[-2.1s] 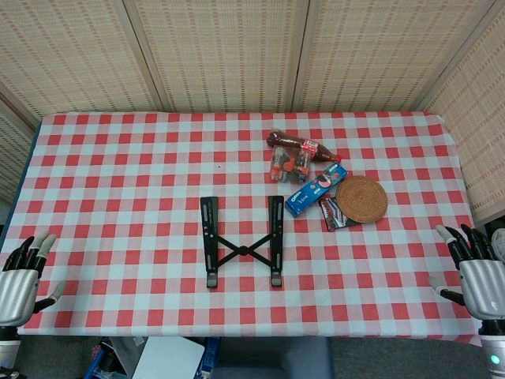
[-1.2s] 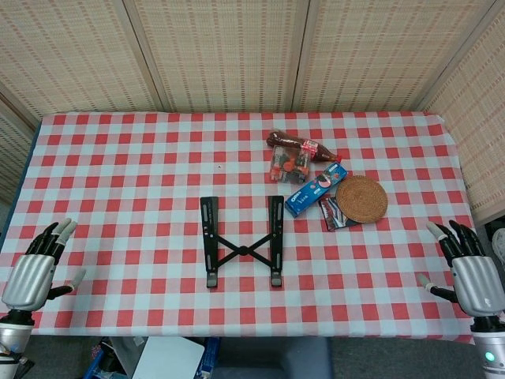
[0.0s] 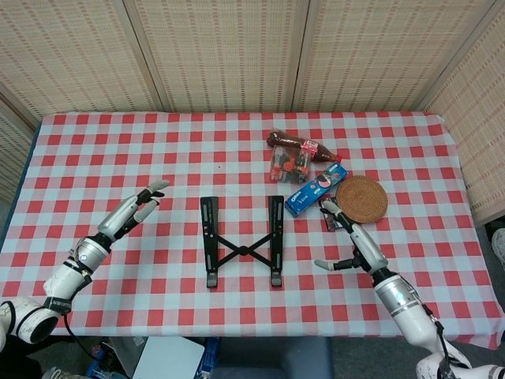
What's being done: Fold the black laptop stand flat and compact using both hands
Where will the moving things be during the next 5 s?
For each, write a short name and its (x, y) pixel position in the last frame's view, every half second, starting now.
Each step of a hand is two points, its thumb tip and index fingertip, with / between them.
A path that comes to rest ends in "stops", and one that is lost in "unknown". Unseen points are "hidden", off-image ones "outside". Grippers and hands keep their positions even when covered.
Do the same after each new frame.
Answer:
black folding laptop stand: (242, 243) (242, 243) (239, 245) (232, 249) (226, 253) (227, 260) stops
left robot hand: (155, 202)/(169, 183) (173, 197)/(192, 182) (189, 194)/(207, 186) (190, 200)/(210, 197) (189, 209)/(211, 215) (178, 242)/(204, 246) (174, 260)/(200, 264) (174, 259)/(199, 263) (174, 260)/(199, 264) (172, 259)/(196, 260) (165, 274)/(185, 250)
right robot hand: (316, 262)/(324, 202) (294, 249)/(304, 196) (274, 251)/(283, 198) (263, 260)/(268, 205) (264, 271)/(263, 212) (277, 298)/(267, 235) (273, 293)/(260, 229) (261, 303)/(247, 242) (260, 307)/(251, 249) (262, 310)/(253, 257) (265, 295)/(256, 235)

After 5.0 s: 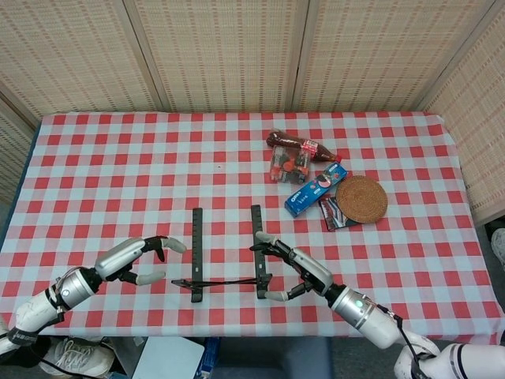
left robot hand: (165, 274)/(185, 250) (174, 292)/(186, 266) (190, 296)/(195, 275) (191, 292)/(197, 276) (190, 290)/(194, 277) stops
right robot hand: (265, 295)/(256, 235) (274, 276)/(269, 213) (278, 276)/(275, 215) (281, 276)/(277, 214) (282, 277)/(278, 214) (284, 277)/(280, 215) (284, 280)/(279, 221) (286, 288)/(277, 244) (280, 292)/(274, 268) (271, 293)/(267, 272) (271, 291)/(266, 271)

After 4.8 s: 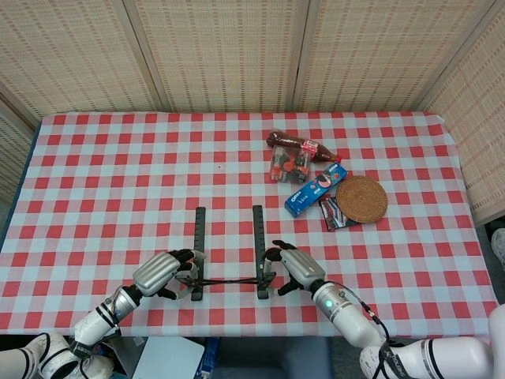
left robot hand: (193, 288)/(195, 277) (193, 288)/(196, 277) (193, 287)/(196, 276) (189, 294)/(203, 259) (172, 284)/(187, 242) (146, 257)/(161, 216) (160, 238)/(181, 203) (182, 234)/(207, 204) (184, 235)/(206, 205) (189, 238)/(211, 208) (193, 240)/(214, 210)
right robot hand: (272, 291)/(267, 272) (269, 289)/(264, 271) (266, 288)/(262, 271) (262, 288)/(253, 252) (254, 270)/(251, 217) (266, 243)/(267, 185) (274, 268)/(244, 223) (257, 268)/(230, 248) (262, 267)/(237, 246) (262, 270)/(234, 250) (261, 272)/(230, 252)

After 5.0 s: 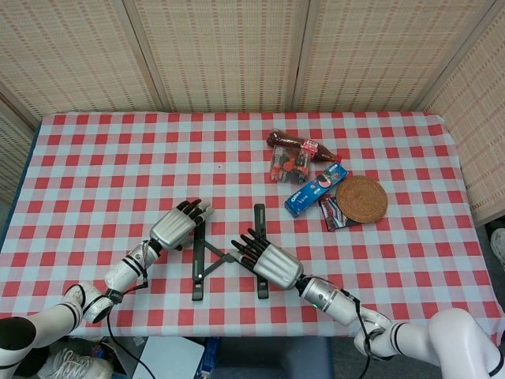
left robot hand: (193, 240)/(214, 210) (194, 242)/(216, 211) (196, 243)/(218, 212) (198, 245)/(220, 213) (201, 247)/(223, 214) (199, 249)/(219, 212) (169, 236)/(185, 197) (158, 235)/(171, 195) (155, 236)/(168, 196) stops
right robot hand: (261, 272)/(230, 252) (260, 272)/(227, 252) (257, 270)/(224, 250) (252, 269)/(219, 249) (244, 270)/(212, 248) (237, 276)/(205, 257) (229, 283)/(197, 275) (235, 282)/(196, 280) (237, 281)/(201, 280) (238, 280)/(206, 280) (233, 279)/(200, 273)

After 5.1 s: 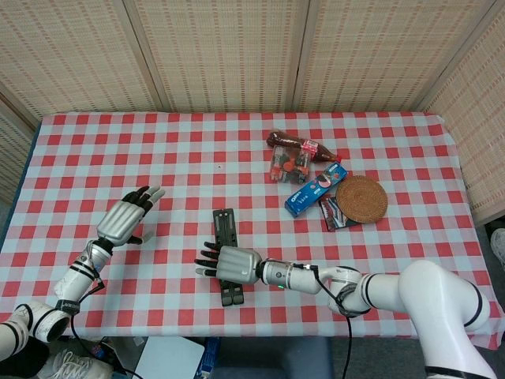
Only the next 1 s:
left robot hand: (153, 233)/(165, 191) (110, 234)/(111, 189) (60, 260)/(51, 212)
right robot hand: (230, 278)/(196, 271) (292, 242)/(267, 217) (400, 270)/(393, 216)

